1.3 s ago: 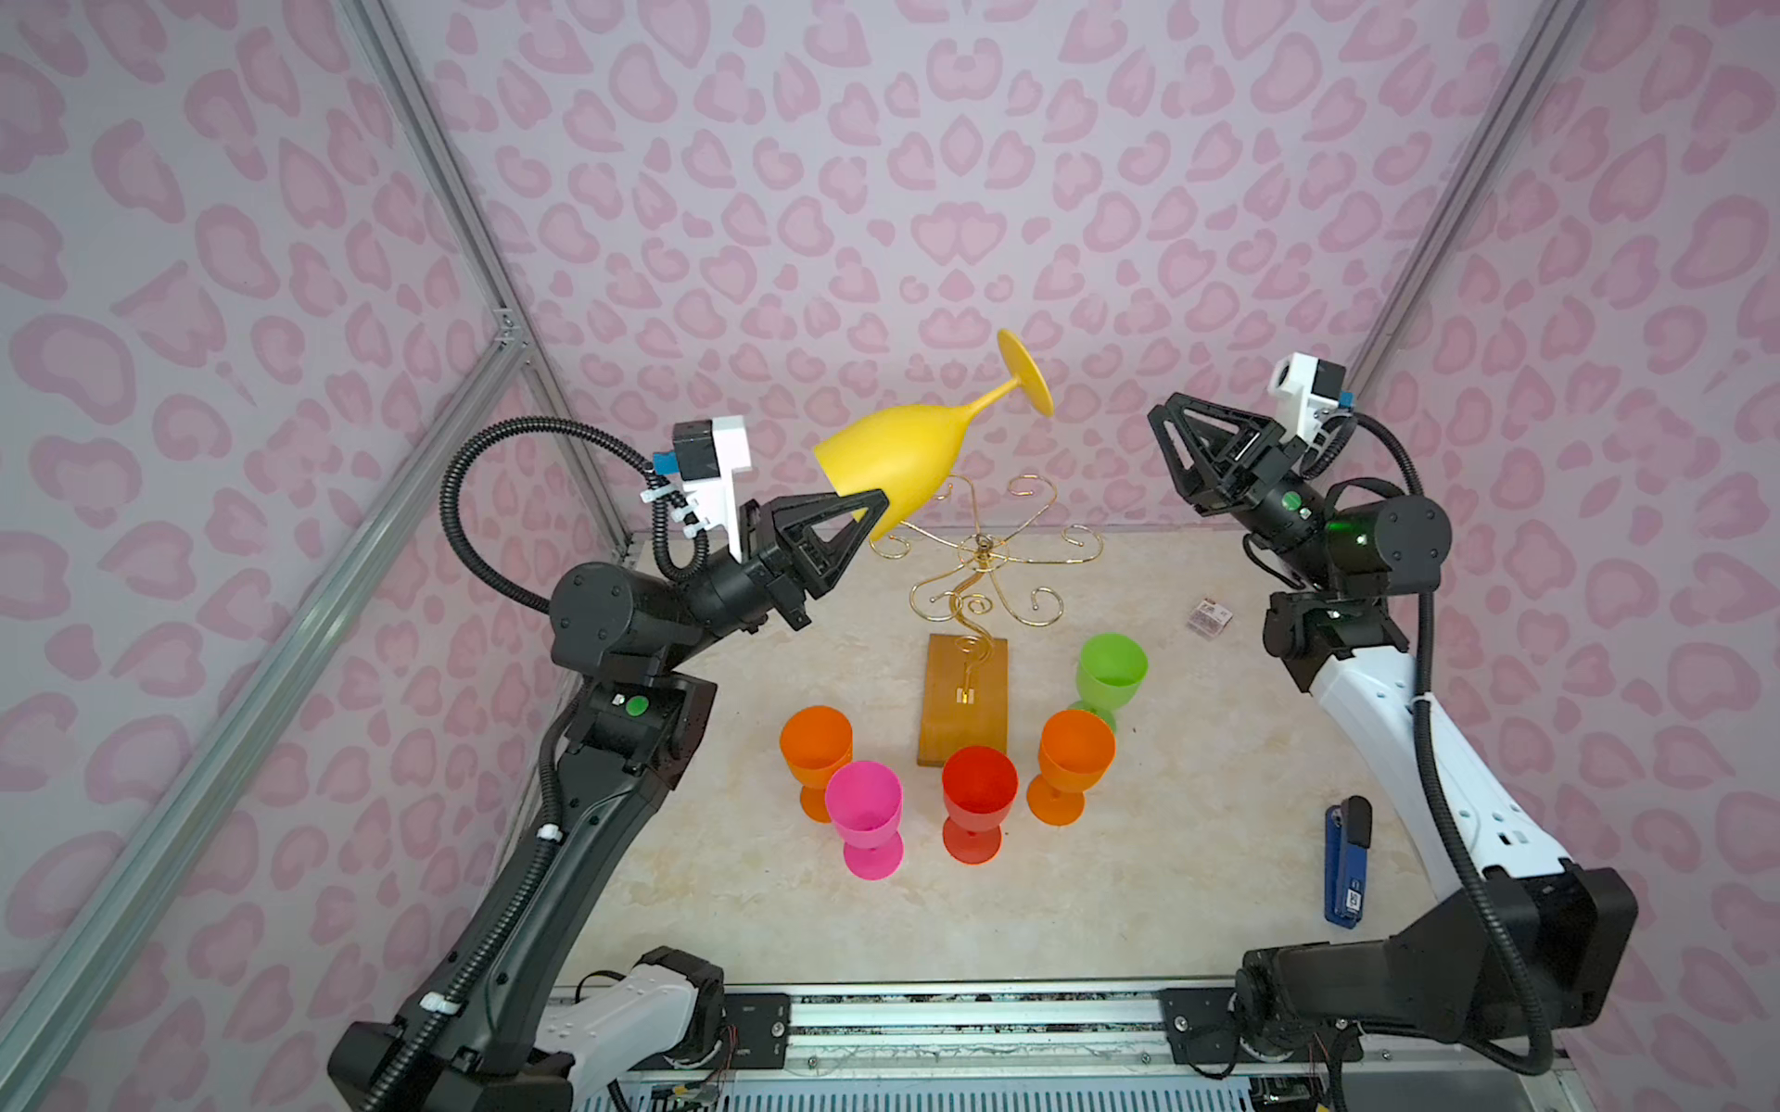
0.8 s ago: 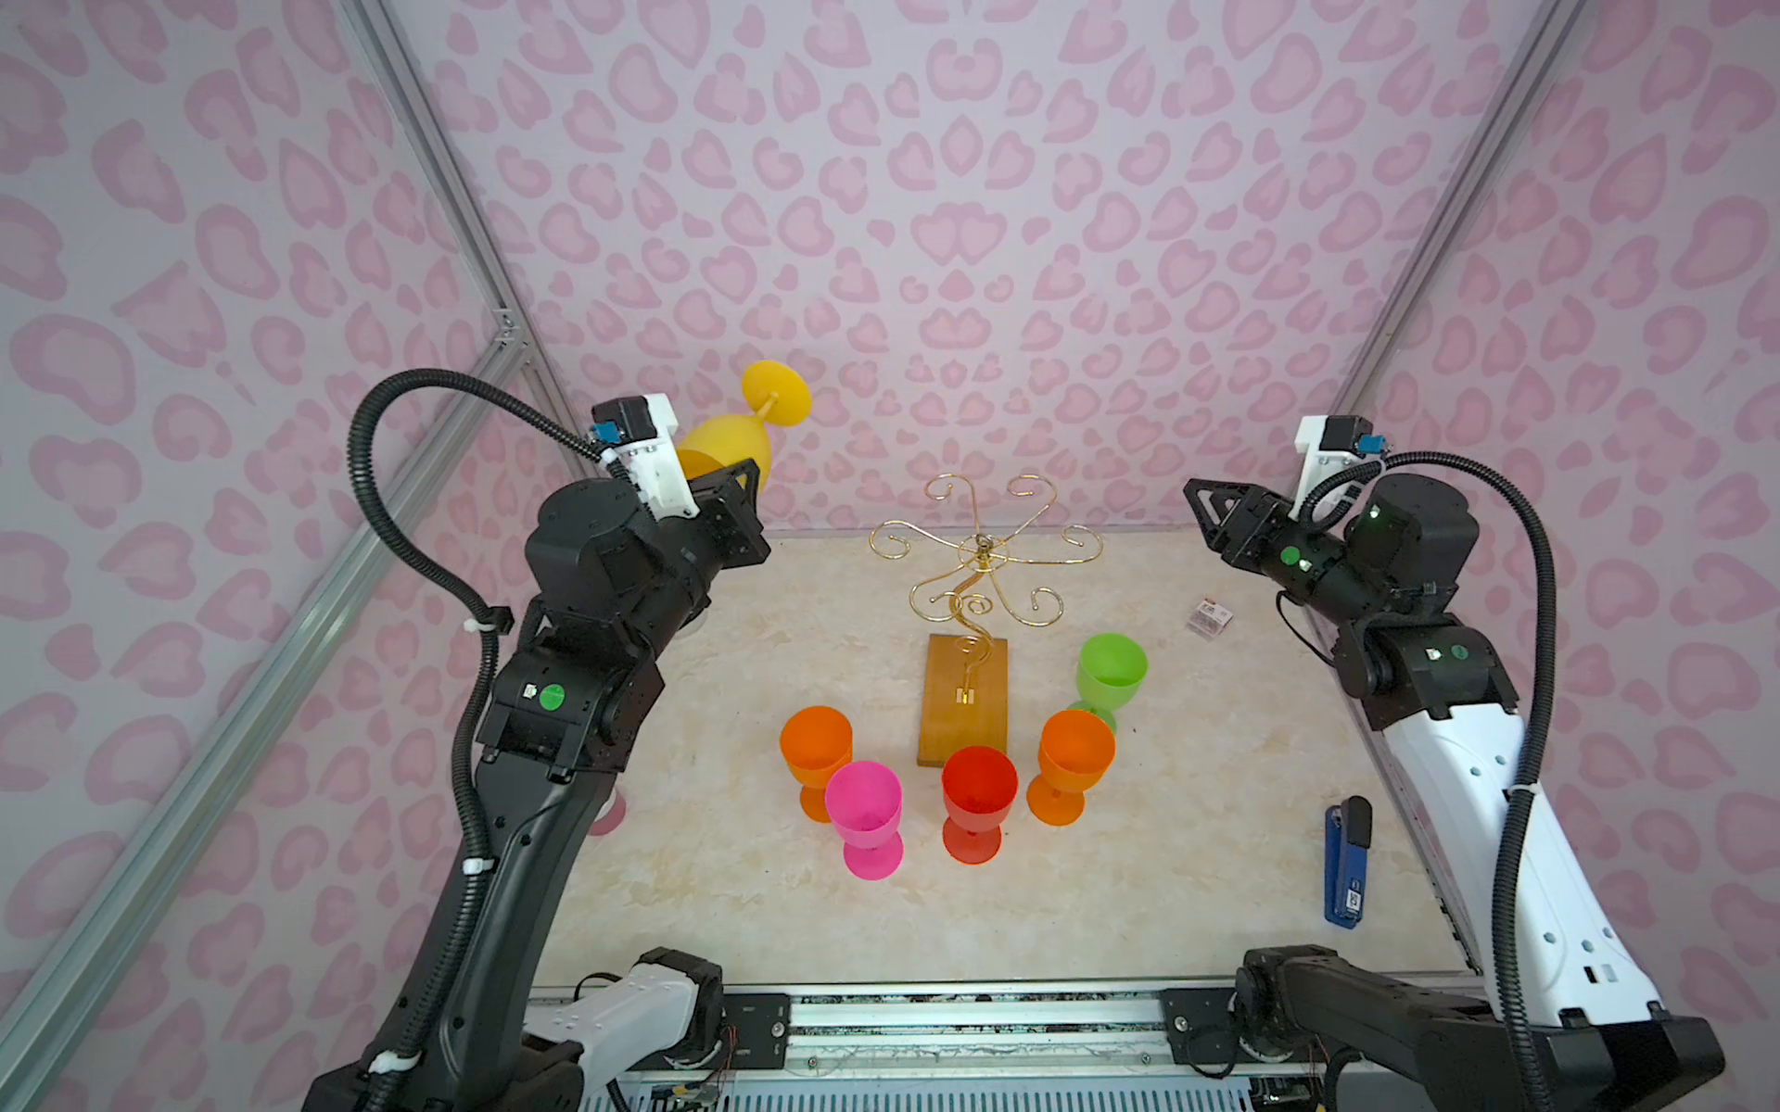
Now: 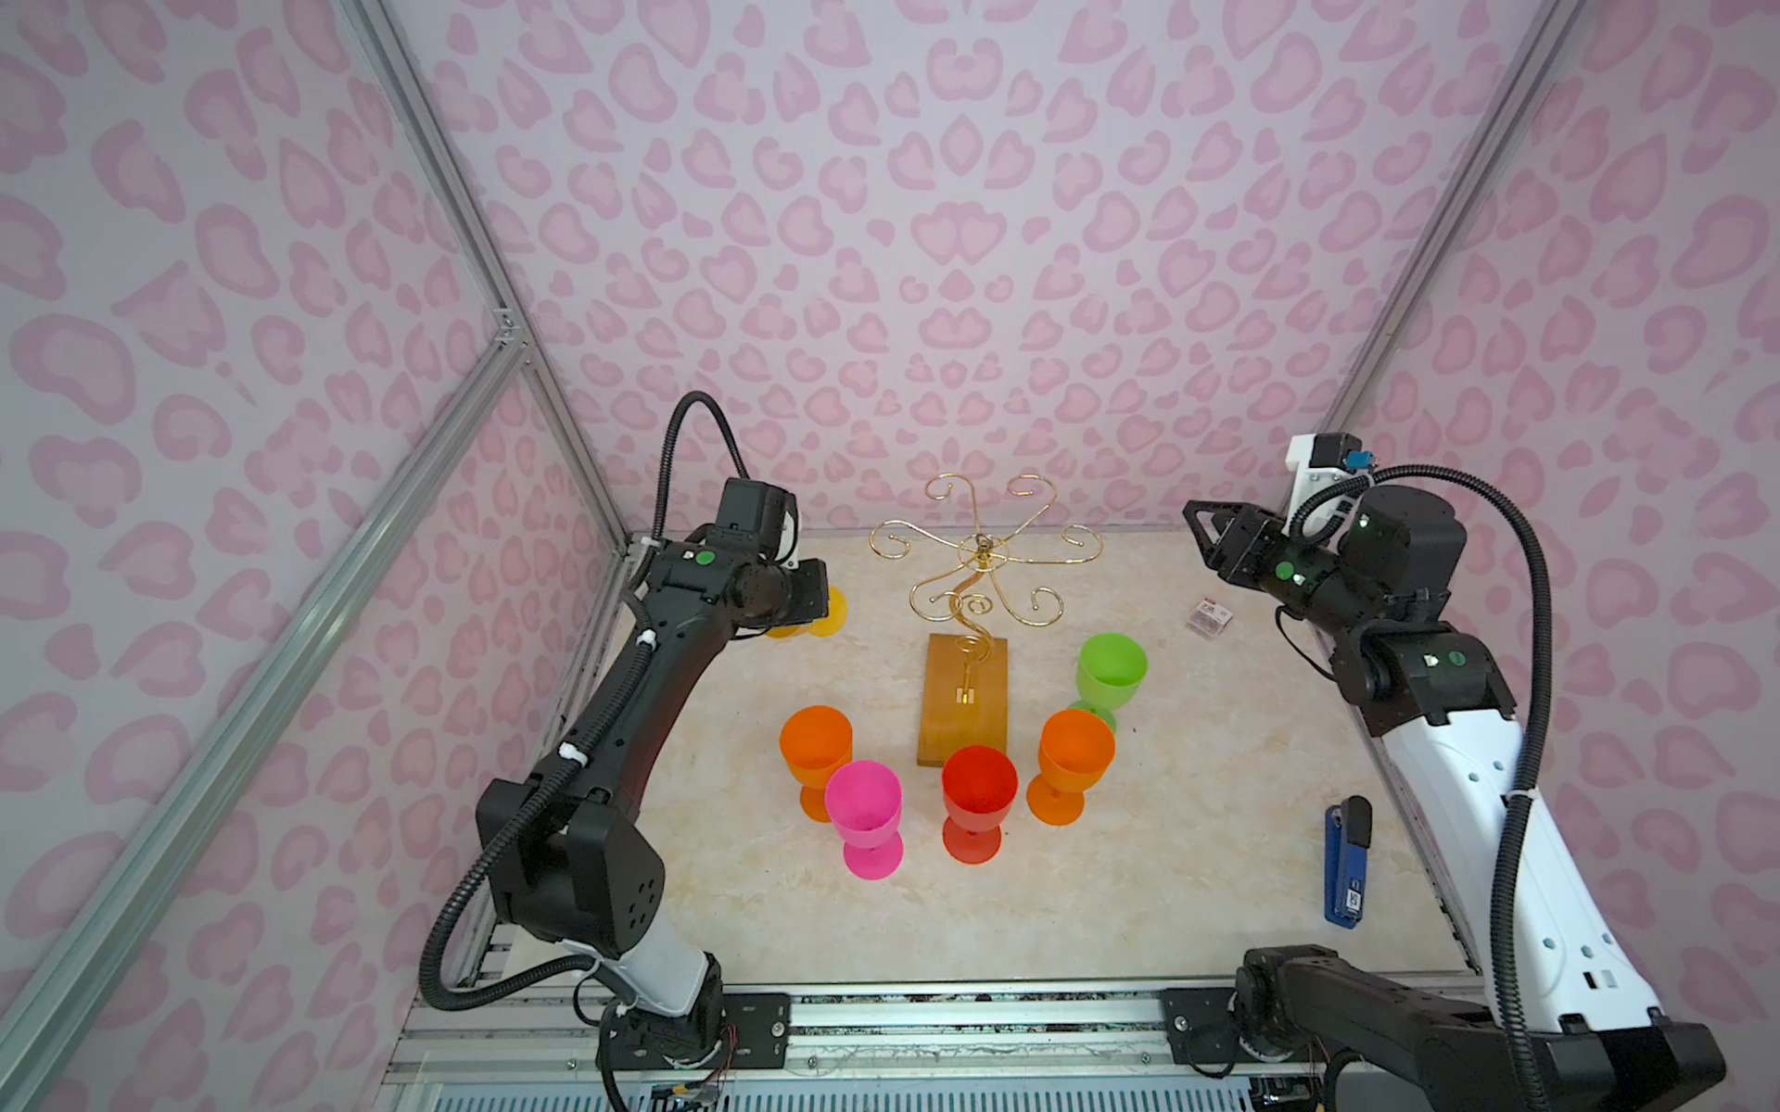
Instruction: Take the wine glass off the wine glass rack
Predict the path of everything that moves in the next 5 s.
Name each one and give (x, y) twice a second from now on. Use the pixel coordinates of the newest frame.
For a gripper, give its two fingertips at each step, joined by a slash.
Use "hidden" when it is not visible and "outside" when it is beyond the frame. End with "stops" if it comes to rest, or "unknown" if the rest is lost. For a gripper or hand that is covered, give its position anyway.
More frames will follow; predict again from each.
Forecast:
yellow plastic wine glass: (795, 603) (815, 662) (815, 678) stops
robot's left gripper: (815, 601)/(819, 601) (834, 659)/(838, 659) (837, 674)/(840, 675) (838, 673)/(843, 674) (831, 668)/(850, 671) (818, 659)/(847, 663) (765, 638)/(802, 642) (611, 646)/(680, 619) (618, 676)/(682, 650) (655, 693)/(717, 673) (665, 690)/(732, 673)
robot's right gripper: (1188, 506)/(1212, 515) (1185, 520)/(1209, 528) (1189, 523)/(1213, 532) (1187, 525)/(1211, 534) (1186, 525)/(1210, 534) (1187, 526)/(1210, 535) (1193, 528)/(1217, 538) (1221, 551)/(1251, 562) (1234, 583)/(1289, 602) (1214, 628)/(1271, 645) (1204, 636)/(1263, 646)

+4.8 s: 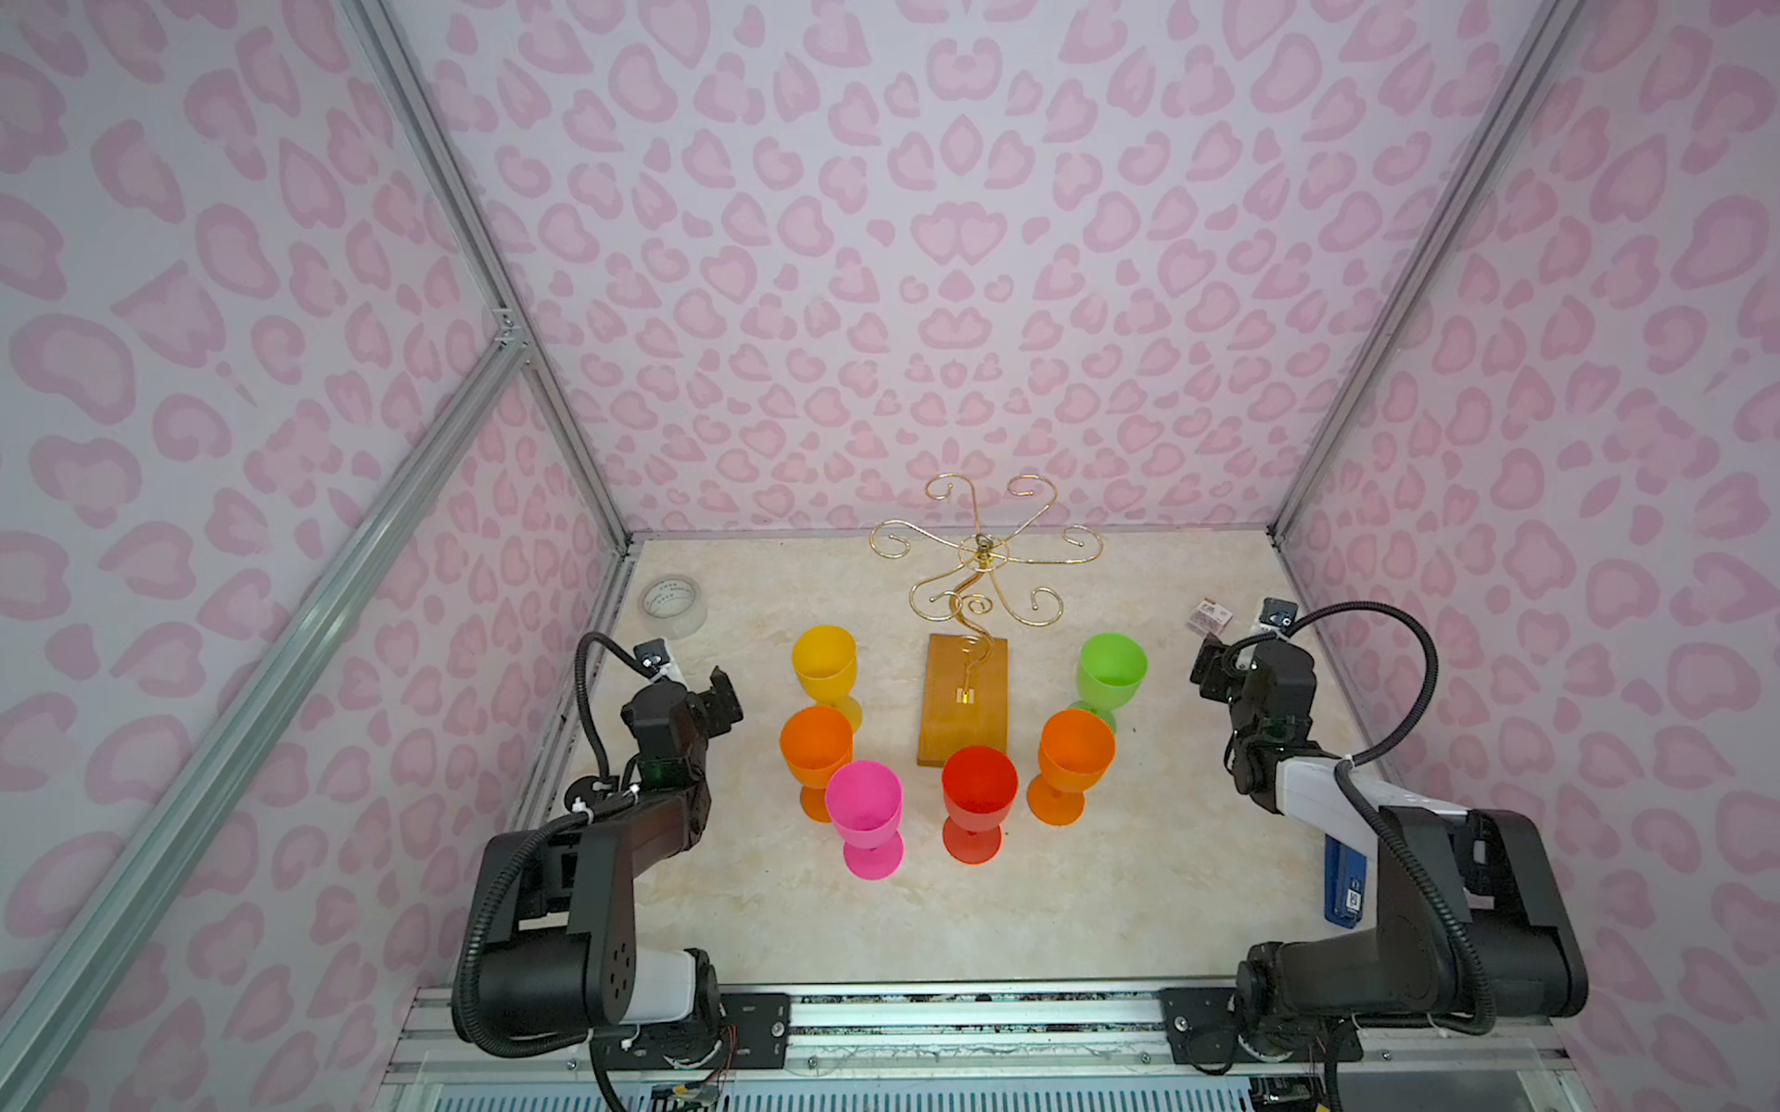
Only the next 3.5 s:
robot's right gripper: (1211, 637)/(1268, 651) (1175, 644)/(1236, 646) (1191, 677)/(1264, 692) stops

